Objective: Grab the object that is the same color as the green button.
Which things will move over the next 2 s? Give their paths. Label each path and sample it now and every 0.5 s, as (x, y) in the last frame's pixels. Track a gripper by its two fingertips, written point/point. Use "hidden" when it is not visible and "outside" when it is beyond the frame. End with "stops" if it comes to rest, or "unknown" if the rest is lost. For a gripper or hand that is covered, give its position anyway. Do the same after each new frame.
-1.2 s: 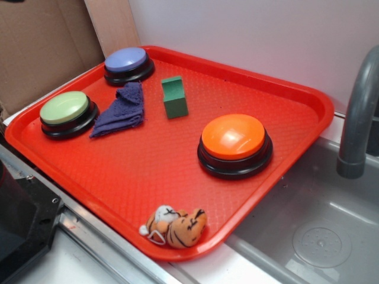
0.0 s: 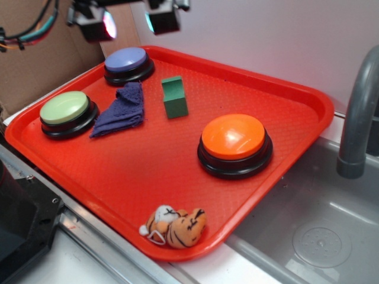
green wooden block: (175, 97) (175, 97) (175, 97) (169, 84) (160, 62)
robot's right gripper: (113, 45)/(164, 37) (157, 91)/(201, 79) (160, 113)/(202, 105) (167, 116)/(199, 109) (155, 77)/(187, 79)

